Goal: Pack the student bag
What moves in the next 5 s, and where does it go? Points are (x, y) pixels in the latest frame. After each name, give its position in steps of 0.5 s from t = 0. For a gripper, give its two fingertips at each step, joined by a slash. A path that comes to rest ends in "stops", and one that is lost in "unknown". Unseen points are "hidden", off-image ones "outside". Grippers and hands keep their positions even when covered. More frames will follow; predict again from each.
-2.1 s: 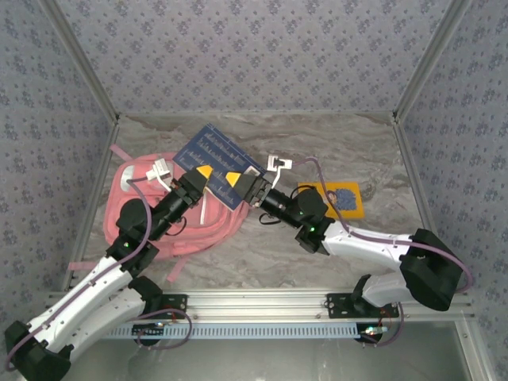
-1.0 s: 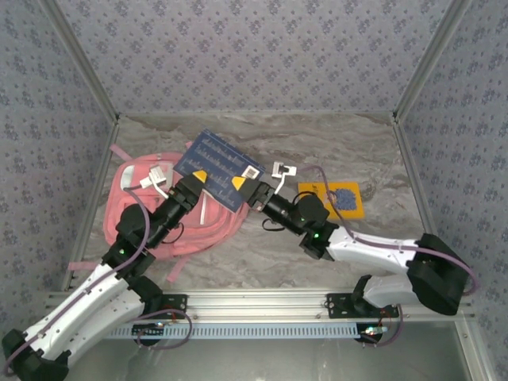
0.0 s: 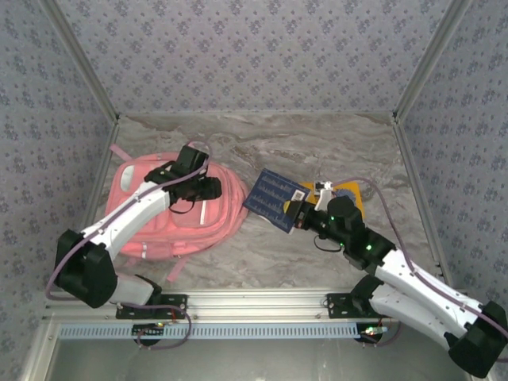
pink backpack: (175, 206) (175, 206) (183, 206) (211, 207) (221, 208) (220, 207) (221, 205) (221, 202) (222, 200) (203, 203) (185, 205)
dark blue book: (277, 200) (285, 202) (295, 204) (319, 203) (304, 213) (275, 219) (254, 217) (234, 215) (225, 214) hidden hidden
robot's left gripper: (202, 192)/(216, 190) (207, 195)/(218, 194) (218, 196)/(218, 196) (243, 190)/(243, 190) (223, 186)/(223, 186) (225, 181)/(225, 181) (225, 181)/(225, 181) (218, 175)/(218, 175) (214, 172)/(214, 172) (213, 175)/(213, 175) (198, 177)/(213, 178)
robot's right gripper: (286, 204)/(287, 205) (292, 205)/(294, 206) (303, 211)/(305, 211) (326, 213)/(328, 214) (319, 215)/(320, 215) (282, 225)/(283, 225) (238, 215)/(240, 215) (210, 199)/(224, 202) (241, 195)/(258, 195) (310, 190)/(331, 196) (335, 207)/(346, 222)

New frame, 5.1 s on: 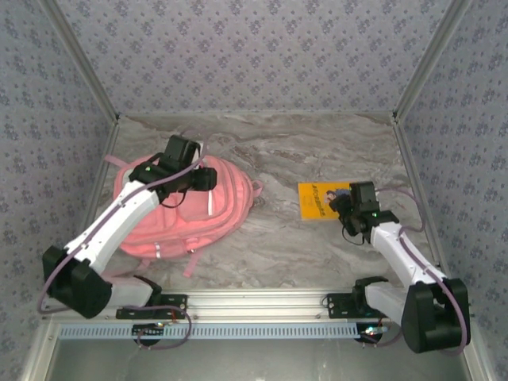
yellow book: (331, 201) (331, 201) (331, 201) (330, 209) (333, 229) (332, 237) (318, 231) (308, 228) (306, 227) stops
robot's left gripper: (196, 177)/(211, 178) (200, 181)/(216, 182) (201, 181)/(218, 183) (202, 180)/(218, 182) (220, 179)/(237, 182) (278, 200)/(294, 205) (284, 207)/(300, 211) (278, 222)/(292, 223) (284, 223)/(292, 223) stops
robot's right gripper: (335, 205)/(346, 220) (338, 169)/(357, 181) (330, 168)/(349, 176) (299, 177)/(318, 181) (298, 213)/(319, 217) (350, 220)/(372, 240) (320, 202)/(335, 217) (317, 215)/(332, 227) (313, 219)/(325, 227) (315, 217)/(323, 223) (313, 216)/(317, 219)

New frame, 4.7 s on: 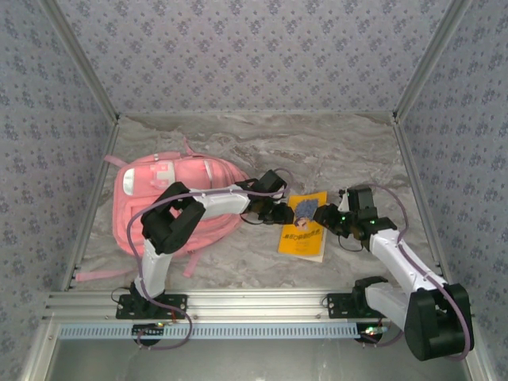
yellow book: (303, 225) (303, 225) (304, 225) (302, 218) (291, 194) (283, 190) (282, 189) (258, 165) (238, 141) (239, 143) (261, 150)
robot's left gripper: (284, 223)/(291, 223) (284, 223)/(289, 223) (283, 223)/(288, 223) (260, 202)/(276, 202) (253, 201)/(269, 197) (270, 193)/(276, 188) (271, 188)/(272, 187) (249, 168)/(250, 167) (231, 148)/(231, 146) (232, 151)/(232, 149) (227, 148)/(227, 146)
robot's right gripper: (314, 216)/(320, 220) (313, 217)/(316, 219) (314, 221)/(315, 222) (315, 213)/(316, 213) (303, 189)/(303, 190) (295, 185)/(296, 186) (296, 184)/(301, 190) (292, 188)/(303, 195) (257, 175)/(266, 182) (252, 156)/(253, 163) (256, 148)/(256, 149)

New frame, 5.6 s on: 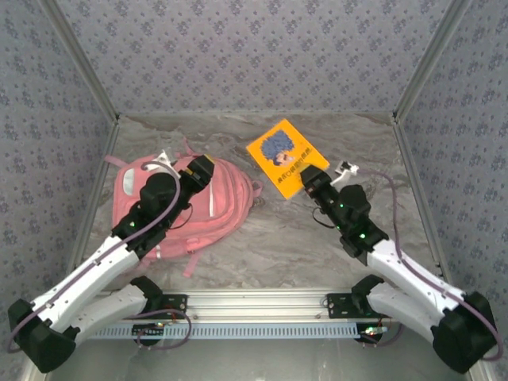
pink backpack: (181, 206) (182, 205) (183, 205) (202, 203) (229, 198) (231, 194) (232, 194) (231, 193) stops
yellow book: (287, 158) (291, 178) (295, 198) (311, 208) (334, 209) (338, 202) (318, 197) hidden hidden hidden (228, 203)
robot's left gripper: (198, 167)/(209, 158) (203, 187)/(215, 180) (215, 185)/(223, 181) (233, 179)/(233, 179) (250, 171)/(250, 171) (235, 161)/(235, 161) (235, 158)/(235, 158) (237, 156)/(237, 156) (238, 157)/(238, 157) (237, 159)/(237, 159) (230, 157)/(230, 157)
robot's right gripper: (302, 165)/(303, 167) (314, 197)/(315, 199) (311, 206)/(312, 208) (315, 208)/(316, 210) (347, 211)/(349, 213) (347, 205)/(350, 206) (332, 200)/(335, 201) (298, 205)/(299, 207) (257, 199)/(259, 200) (221, 188)/(228, 192) (253, 186)/(267, 191)

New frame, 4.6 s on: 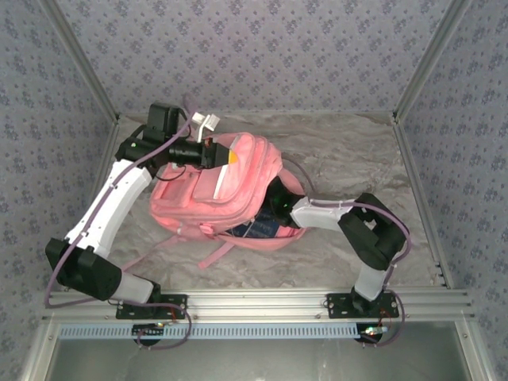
pink backpack: (227, 194) (228, 194) (234, 204) (235, 205) (235, 205) (235, 201) (233, 189) (233, 186) stops
robot's left gripper: (236, 159)/(236, 159) (229, 157)/(229, 157) (263, 173)/(266, 173) (240, 167)/(251, 167) (201, 218)/(214, 216) (195, 237)/(207, 235) (188, 239)/(202, 237) (176, 232)/(188, 227) (176, 225)/(188, 219) (178, 216)/(189, 211) (191, 219)/(203, 215)
robot's right gripper: (219, 186)/(229, 192) (266, 189)/(280, 194) (312, 202)/(327, 207) (298, 215)/(315, 216) (255, 239)/(269, 231) (231, 259)/(242, 251) (230, 224)/(240, 221) (248, 174)/(263, 174) (265, 169)/(280, 171) (268, 181)/(273, 182) (264, 183)/(265, 183)

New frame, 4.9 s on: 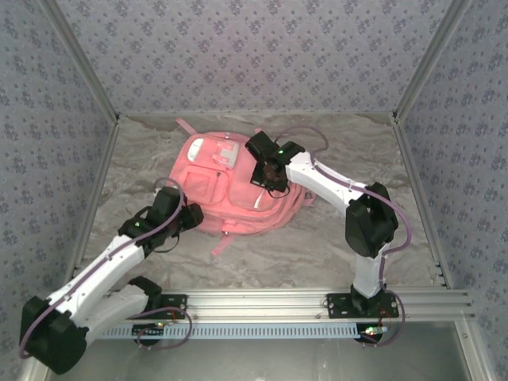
robot's left gripper: (186, 217)/(198, 212) (201, 239)/(214, 238) (209, 232)/(224, 234) (227, 187)/(242, 188) (255, 187)/(267, 188) (267, 190)/(273, 190) (268, 186)/(268, 186) (261, 158)/(261, 158) (261, 153)/(261, 153) (259, 151)/(259, 151) (258, 147)/(258, 147)
robot's right gripper: (265, 184)/(265, 184) (262, 180)/(262, 180) (261, 177)/(261, 177) (259, 176)/(268, 181) (303, 168)/(315, 177) (317, 189)/(328, 197) (305, 193)/(313, 197) (256, 233)/(265, 225) (237, 244)/(246, 232) (238, 231)/(249, 221) (237, 229)/(247, 222)

